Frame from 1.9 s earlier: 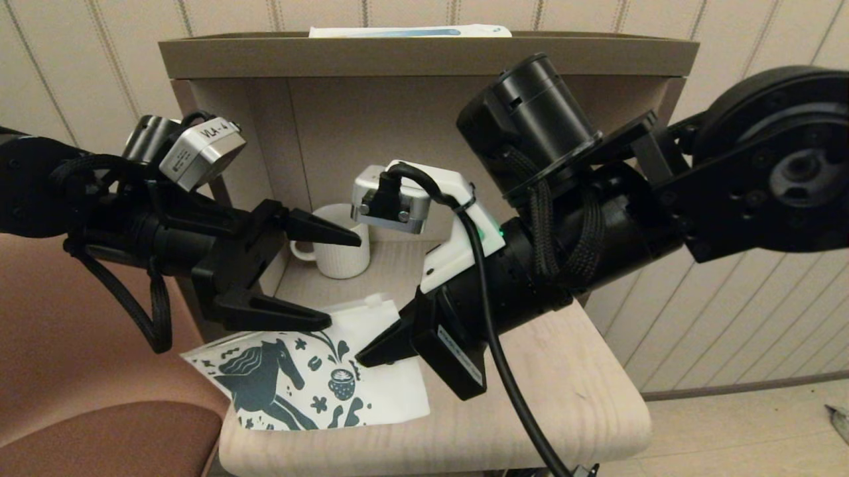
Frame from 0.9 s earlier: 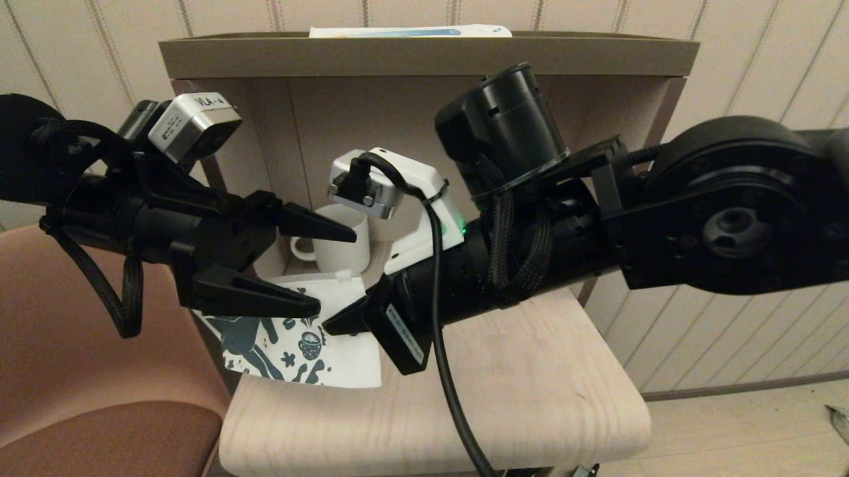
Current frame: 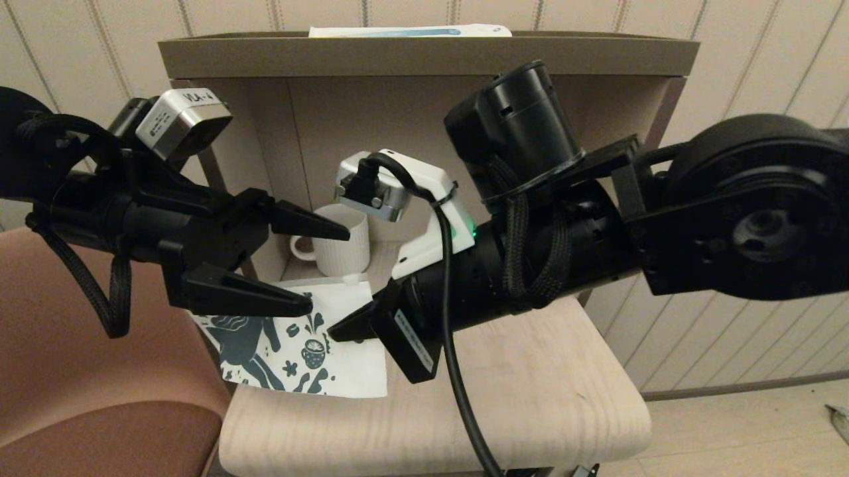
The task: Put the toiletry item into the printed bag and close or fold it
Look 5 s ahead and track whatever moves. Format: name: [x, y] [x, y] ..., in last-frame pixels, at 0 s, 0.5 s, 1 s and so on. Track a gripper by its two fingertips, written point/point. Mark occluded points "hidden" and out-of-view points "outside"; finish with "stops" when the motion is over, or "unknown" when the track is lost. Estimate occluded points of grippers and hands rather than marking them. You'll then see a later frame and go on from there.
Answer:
white zip bag with horse print: [289, 338] [294, 350] [282, 352] [274, 349] [270, 343] [266, 337] [262, 334] [261, 332] [265, 331] [278, 337] [307, 366]
robot's left gripper: [351, 239]/[311, 309] [344, 239]/[295, 304] [351, 241]/[301, 307] [352, 240]/[301, 303] [353, 237]/[298, 299] [353, 240]/[301, 303] [353, 241]/[301, 304] [344, 251]/[316, 283] [332, 265]/[331, 266] stops
robot's right gripper: [330, 336]/[332, 333] [339, 349]/[341, 346] [325, 353]/[327, 349] [307, 345]/[309, 341] [299, 338]/[301, 335] [301, 336]/[303, 332] [300, 333]/[303, 330] [297, 331]/[299, 328] [297, 332]/[300, 329] [312, 327]/[314, 323] [325, 317]/[327, 314]

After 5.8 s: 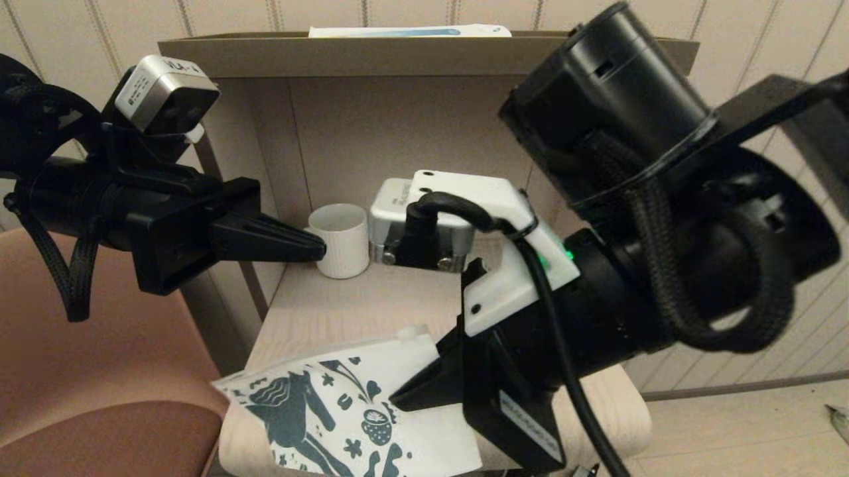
white zip bag with horse print: [354, 413] [369, 406] [367, 399] [355, 389] [334, 377] [289, 371] [264, 379] [252, 360] [257, 349] [270, 347] [286, 368]
robot's left gripper: [326, 256]/[325, 257] [332, 260]/[330, 261] [334, 264]/[333, 265] [347, 261]/[325, 285] [357, 249]/[315, 295] [360, 246]/[308, 301] [359, 246]/[297, 306] [360, 239]/[289, 297] [361, 238]/[292, 295] [360, 240]/[293, 299] [355, 245]/[275, 299]
robot's right gripper: [393, 405]/[394, 400] [419, 402]/[420, 397] [418, 409]/[418, 403] [390, 383]/[391, 378] [371, 374]/[372, 369] [325, 365]/[328, 361] [307, 379]/[309, 375] [288, 357]/[291, 353] [288, 344]/[291, 341] [297, 343]/[300, 340] [326, 374]/[328, 370]

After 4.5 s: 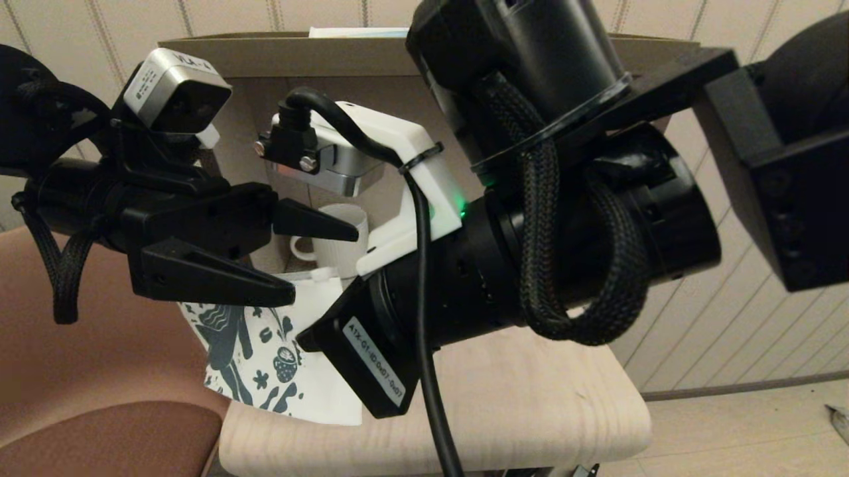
white zip bag with horse print: [271, 347] [287, 369] [278, 354] [275, 347] [279, 347] [282, 345] [291, 335] [289, 336] [283, 339] [276, 343] [271, 359]
robot's left gripper: [360, 241]/[293, 300] [355, 245]/[274, 298] [358, 242]/[281, 294] [357, 243]/[279, 300] [354, 245]/[271, 307] [351, 245]/[262, 312] [346, 244]/[248, 318] [338, 244]/[223, 327] [335, 244]/[208, 331] [339, 244]/[216, 329] [340, 246]/[220, 327]
robot's right gripper: [299, 346]/[302, 342] [324, 372]/[327, 367] [310, 351]/[313, 347] [309, 338]/[312, 334] [312, 342]/[315, 338] [312, 341]/[315, 337] [321, 331]/[324, 327] [327, 329]/[330, 325] [316, 336]/[319, 332] [312, 346]/[315, 342] [298, 334]/[302, 330]

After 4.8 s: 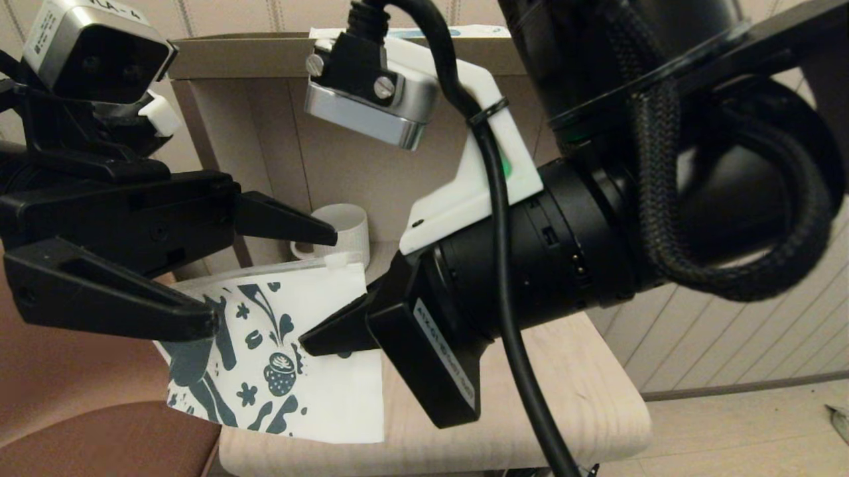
white zip bag with horse print: [271, 351] [271, 372] [272, 383] [279, 341] [263, 337] [265, 331] [265, 330] [253, 333] [240, 336] [279, 339] [326, 342]
robot's left gripper: [339, 245]/[215, 330] [348, 248]/[248, 320] [353, 251]/[264, 318] [352, 252]/[262, 322] [349, 255]/[258, 332] [348, 256]/[259, 334] [348, 256]/[262, 332] [321, 281]/[312, 289] [319, 286]/[315, 289] stops
robot's right gripper: [301, 347]/[305, 342] [302, 352]/[306, 348] [313, 380]/[315, 375] [302, 343]/[304, 339] [290, 334]/[293, 330] [287, 328]/[290, 324] [288, 329]/[291, 325] [290, 330]/[294, 326] [294, 335]/[297, 331] [335, 310]/[337, 307] [381, 301]/[383, 298]

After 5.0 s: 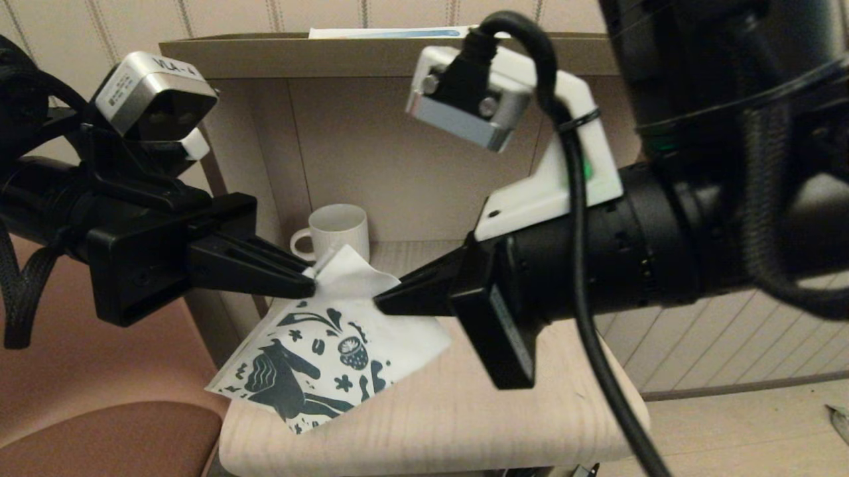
white zip bag with horse print: [326, 342] [326, 355] [318, 358] [324, 351] [320, 355] [314, 364] [320, 380] [328, 394] [337, 405] [346, 416] [343, 414]
robot's left gripper: [319, 289]/[316, 292] [321, 290]/[318, 293] [321, 290]/[318, 293] [320, 290]/[317, 293] [318, 290]/[315, 294] [314, 300]/[310, 304] [316, 322]/[312, 327] [316, 327]/[310, 332] [340, 339]/[334, 344] [353, 345]/[349, 350] [356, 344]/[352, 348]
robot's right gripper: [381, 301]/[383, 298] [403, 277]/[405, 274] [394, 294]/[396, 291] [403, 276]/[425, 247] [360, 322]/[411, 245] [341, 401]/[397, 277] [410, 472]/[434, 313] [357, 452]/[401, 304] [346, 372]/[405, 265] [366, 370]/[422, 254] [360, 385]/[426, 263]

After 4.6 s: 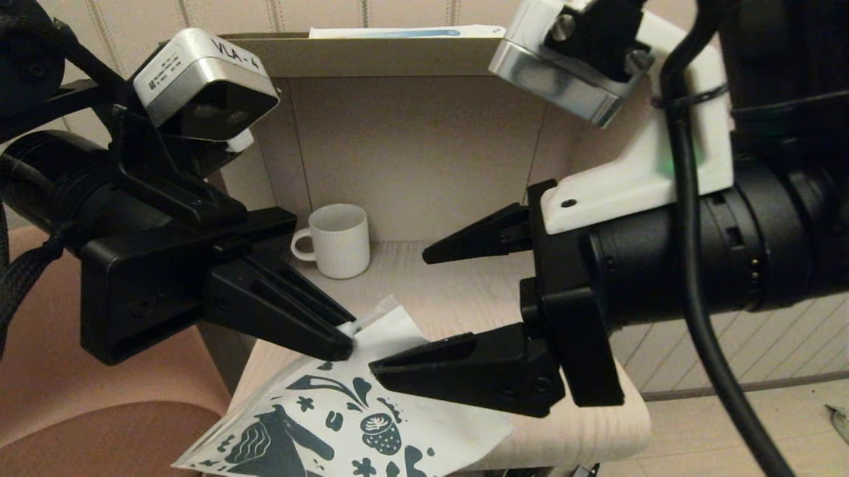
white zip bag with horse print: [348, 419] [342, 412] [336, 407] [327, 409] [320, 411] [317, 407] [316, 376] [322, 351] [355, 369] [389, 393] [401, 403]
robot's left gripper: [354, 347]/[350, 352] [355, 343]/[352, 348] [338, 334]/[334, 339] [328, 343]/[323, 349] [321, 345]/[316, 350] [316, 343]/[310, 349] [310, 336]/[304, 341] [310, 334]/[305, 339] [329, 327]/[326, 331] [334, 335]/[331, 339] [334, 337]/[330, 341]
robot's right gripper: [371, 377]/[425, 257] [354, 389]/[422, 264] [329, 449]/[400, 302] [306, 426]/[384, 289] [306, 428]/[384, 289] [306, 429]/[384, 287] [335, 353]/[369, 295] [354, 337]/[357, 332] [369, 385]/[371, 379] [385, 374]/[387, 368] [392, 371]/[394, 365]

